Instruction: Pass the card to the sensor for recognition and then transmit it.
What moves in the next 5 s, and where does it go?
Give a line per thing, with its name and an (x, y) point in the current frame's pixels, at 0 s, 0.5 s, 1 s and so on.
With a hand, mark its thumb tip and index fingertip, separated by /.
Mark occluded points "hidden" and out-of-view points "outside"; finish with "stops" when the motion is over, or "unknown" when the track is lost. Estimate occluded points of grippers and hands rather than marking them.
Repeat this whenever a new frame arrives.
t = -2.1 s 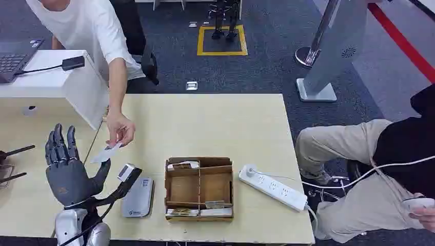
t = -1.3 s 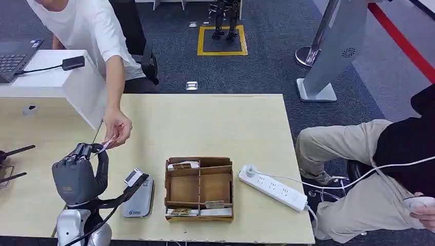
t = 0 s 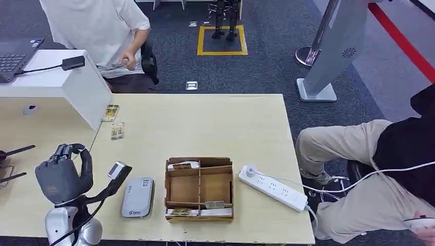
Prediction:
white ID card: (81, 153) (82, 158) (83, 168) (88, 175) (96, 180) (105, 185) (110, 191) (112, 196) stops
black smartphone: hidden hidden (73, 46) (62, 37) (59, 31) stops
white handheld controller: (421, 226) (417, 226) (417, 230) (415, 230) (415, 232) (418, 236) (419, 239) hidden hidden hidden hidden
robot hand: (83, 151)/(80, 145) (86, 155)/(84, 150) (86, 166)/(84, 161) (89, 173)/(87, 168) (96, 180)/(94, 175) (104, 187)/(102, 182) (109, 193)/(107, 188) (112, 199)/(109, 194) stops
left hand of person in white: outside (76, 48)/(80, 52) (69, 39)/(73, 46) (63, 30)/(69, 40) (61, 25)/(67, 34) stops
right hand of person in white: (121, 63)/(127, 66) (92, 57)/(98, 70) (83, 40)/(83, 52) (76, 29)/(63, 41) (75, 25)/(61, 35) (77, 23)/(60, 32) stops
hand of person in black: (417, 213)/(413, 230) (415, 214)/(410, 230) (414, 218)/(410, 235) (413, 218)/(408, 235) (414, 222)/(407, 236) (416, 227)/(410, 240) (417, 229)/(411, 242) outside outside outside outside

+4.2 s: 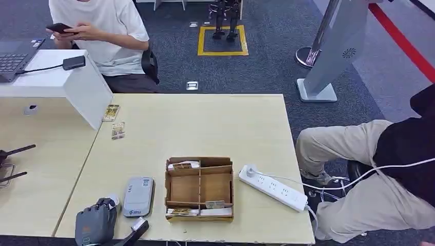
white ID card: (111, 203) (111, 201) (111, 199) (111, 197) (96, 187) (92, 179) (97, 164) (107, 145) (120, 134) (124, 133) (139, 98)
white handheld controller: hidden hidden hidden hidden (430, 224) (425, 215) (407, 196) (385, 177) (380, 174) (383, 176) (405, 191)
robot hand: (113, 206)/(111, 201) (113, 203)/(111, 198) (113, 200)/(111, 195) (113, 198)/(111, 192) (98, 187)/(95, 182) (93, 179)/(91, 175) (97, 166)/(94, 161) (105, 149)/(102, 145) (118, 139)/(116, 134) (124, 140)/(116, 128) (131, 146)/(109, 116)
left hand of person in white: (63, 25)/(69, 33) (63, 25)/(69, 33) (63, 25)/(69, 33) (64, 25)/(69, 33) (70, 37)/(74, 44) (74, 45)/(77, 51) outside outside outside outside (71, 42)/(74, 49)
right hand of person in white: (77, 24)/(64, 31) (78, 24)/(63, 31) (78, 24)/(63, 31) (78, 24)/(62, 32) (95, 38)/(93, 50) (109, 78)/(114, 96) (105, 112)/(110, 132) (103, 128)/(109, 145) (120, 130)/(125, 134) (125, 128)/(126, 134) (139, 93)/(137, 104)
hand of person in black: outside outside outside outside (432, 215)/(428, 228) (426, 205)/(420, 219) (407, 187)/(398, 199) (386, 172)/(375, 179) (383, 171)/(369, 176) (386, 172)/(372, 177) (406, 182)/(396, 193)

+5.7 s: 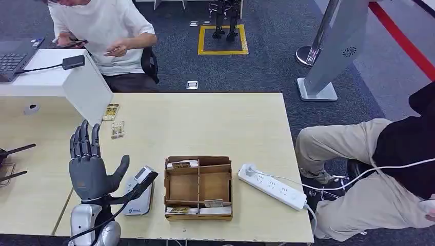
white ID card: (112, 52) (93, 45) (77, 39) hidden hidden hidden hidden hidden hidden hidden (81, 37)
black smartphone: (73, 44) (67, 42) (61, 39) (59, 35) (59, 34) (59, 33) (59, 33) (59, 33) (59, 33) (59, 33) (64, 33)
white handheld controller: (430, 209) hidden hidden hidden (433, 190) (431, 189) stops
robot hand: (126, 156)/(97, 124) (118, 174)/(89, 142) (113, 190)/(88, 159) (125, 198)/(113, 168) (140, 203)/(136, 176) (147, 208)/(146, 181) (153, 214)/(153, 186) (157, 219)/(159, 191) (157, 215)/(160, 200) (161, 224)/(165, 206) (166, 235)/(170, 214)
left hand of person in white: (69, 37)/(82, 45) (69, 34)/(75, 44) (69, 32)/(70, 42) (67, 30)/(68, 38) (66, 30)/(68, 38) (65, 29)/(68, 37) (65, 29)/(68, 37) (65, 29)/(68, 37) (63, 27)/(68, 36) (64, 27)/(69, 37) (68, 27)/(73, 37)
right hand of person in white: (109, 49)/(107, 54) (91, 40)/(85, 48) (77, 32)/(68, 43) (77, 29)/(66, 39) (77, 28)/(66, 38) (76, 26)/(65, 37) (77, 26)/(65, 37) (77, 26)/(65, 37) (77, 26)/(65, 36) (77, 26)/(65, 37) (77, 29)/(69, 31)
hand of person in black: (432, 196)/(426, 215) outside outside outside outside (429, 186)/(427, 200) (426, 187)/(423, 198) (425, 188)/(421, 198) (426, 189)/(421, 198) (427, 189)/(421, 198) (424, 184)/(419, 192)

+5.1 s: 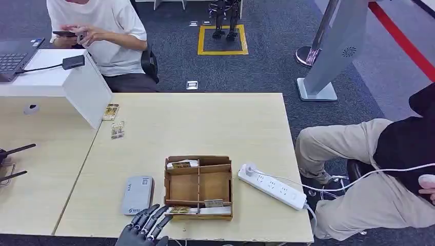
white ID card: (81, 37) (84, 35) (82, 37) (79, 40) hidden (117, 71) (139, 94) stops
gold patterned card: (179, 211) (179, 211) (179, 211) (179, 211) (179, 211) (179, 211) (179, 211) (179, 211) (179, 207) (177, 205) (167, 196)
black smartphone: (65, 33) (68, 34) (66, 35) (65, 36) (69, 38) (86, 54) (92, 64) (84, 56) (70, 44) (69, 43) (74, 46)
white handheld controller: (430, 186) (428, 181) (424, 178) (418, 175) (412, 173) (404, 176) (398, 181) (397, 184) (401, 184) (410, 184) (418, 181)
robot hand: (167, 237)/(171, 216) (173, 238)/(178, 212) (180, 235)/(186, 210) (186, 229)/(192, 205) (188, 222)/(192, 198) (188, 221)/(192, 197) (186, 219)/(189, 198) (178, 212)/(182, 196) (174, 210)/(177, 205) (171, 210)/(175, 206) (157, 201)/(160, 195)
left hand of person in white: (69, 27)/(74, 37) (71, 27)/(77, 38) (69, 28)/(75, 38) (67, 30)/(73, 39) (70, 33)/(75, 41) (77, 45)/(81, 52) (75, 47)/(83, 55) (71, 45)/(80, 52) (74, 39)/(86, 45) (75, 38)/(88, 43) (78, 40)/(89, 45)
right hand of person in white: (77, 30)/(70, 29) (81, 29)/(73, 27) (80, 28)/(73, 31) (79, 26)/(71, 38) (85, 32)/(78, 43) (113, 65)/(114, 75) (136, 92)/(134, 102) (137, 91)/(134, 101) (137, 91)/(134, 101) (137, 91)/(134, 101) (138, 89)/(136, 98)
hand of person in black: (423, 183)/(419, 191) (421, 178)/(415, 185) (414, 172)/(407, 179) (409, 169)/(400, 175) (406, 168)/(395, 173) (399, 171)/(390, 177) (392, 175)/(383, 182) (391, 179)/(381, 185) (396, 179)/(387, 186) (405, 181)/(395, 188) (412, 177)/(401, 185)

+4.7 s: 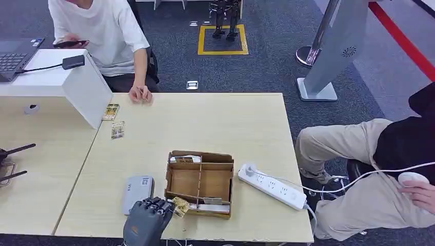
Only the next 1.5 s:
white ID card: (141, 92) (142, 91) (145, 104) (146, 112)
gold patterned card: (176, 205) (162, 191) (166, 174) (168, 164)
black smartphone: (69, 43) (77, 48) hidden hidden
white handheld controller: (415, 184) (419, 179) (393, 155) (377, 141)
robot hand: (169, 210)/(173, 205) (148, 195)/(151, 188) (152, 178)/(155, 171) (154, 168)/(158, 161)
left hand of person in white: (77, 39)/(88, 43) (78, 40)/(89, 47) (78, 44)/(84, 51) (77, 46)/(82, 53)
right hand of person in white: (137, 91)/(134, 101) (139, 87)/(137, 96) (133, 101)/(135, 110) (130, 110)/(134, 118)
hand of person in black: (410, 181)/(400, 189) (413, 174)/(402, 182) (388, 151)/(378, 159) (372, 138)/(364, 145)

